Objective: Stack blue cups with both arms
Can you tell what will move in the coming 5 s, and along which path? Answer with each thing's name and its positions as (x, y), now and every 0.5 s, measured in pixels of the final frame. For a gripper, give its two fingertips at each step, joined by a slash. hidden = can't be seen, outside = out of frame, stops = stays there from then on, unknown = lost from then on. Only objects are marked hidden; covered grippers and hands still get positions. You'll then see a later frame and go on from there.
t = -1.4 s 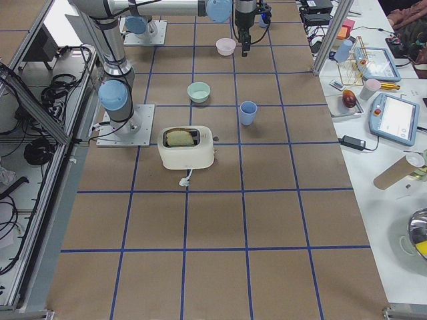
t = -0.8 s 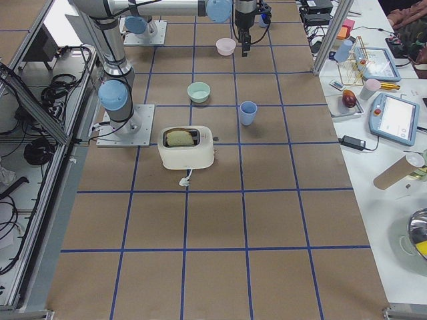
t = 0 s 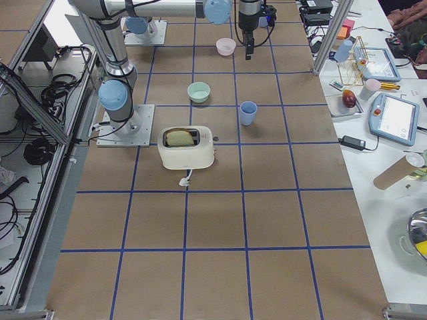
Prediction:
blue cup: (248, 113) (248, 113) (248, 113) (248, 113) (248, 113) (249, 113) (249, 111) (250, 109) (250, 106) (250, 103) (249, 99)
blue cup: (265, 17) hidden (265, 17) (265, 16) (266, 14) (262, 17) (250, 31) (238, 44) hidden hidden hidden
left gripper: (248, 59)/(248, 55) (257, 92)/(256, 86) (257, 115)/(256, 109) (253, 121)/(253, 115) (249, 123)/(249, 117) (247, 123)/(247, 117) (250, 119)/(250, 115) (252, 116)/(252, 112) (253, 112)/(253, 108) (252, 108)/(252, 104) (251, 103)/(251, 100)
right gripper: outside outside (264, 16)/(264, 12) (265, 15)/(265, 12) (265, 15)/(265, 12) (262, 18)/(262, 15) (252, 31)/(252, 28) (242, 44)/(242, 41) (234, 52)/(234, 49) (230, 56)/(230, 53) (225, 61)/(225, 57)

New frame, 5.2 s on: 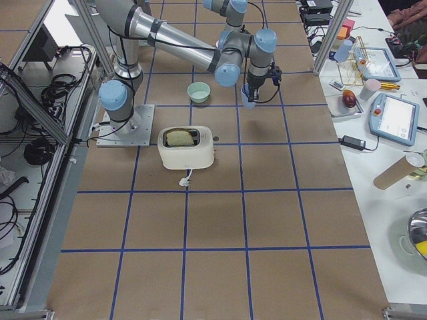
blue cup: (249, 97) (242, 84) (234, 68) (225, 53) (220, 46) (219, 52) (219, 57) stops
left gripper: (251, 101)/(251, 98) (244, 88)/(244, 85) (235, 71)/(235, 68) (225, 55)/(225, 52) (219, 47)/(219, 44) (218, 50)/(218, 46) (218, 53)/(218, 49) (225, 54)/(224, 49) (232, 56)/(231, 51) (238, 58)/(238, 53) (243, 59)/(242, 55)
right gripper: (223, 63)/(223, 59) (221, 51)/(221, 47) (220, 41)/(220, 37) outside outside outside outside outside outside outside outside

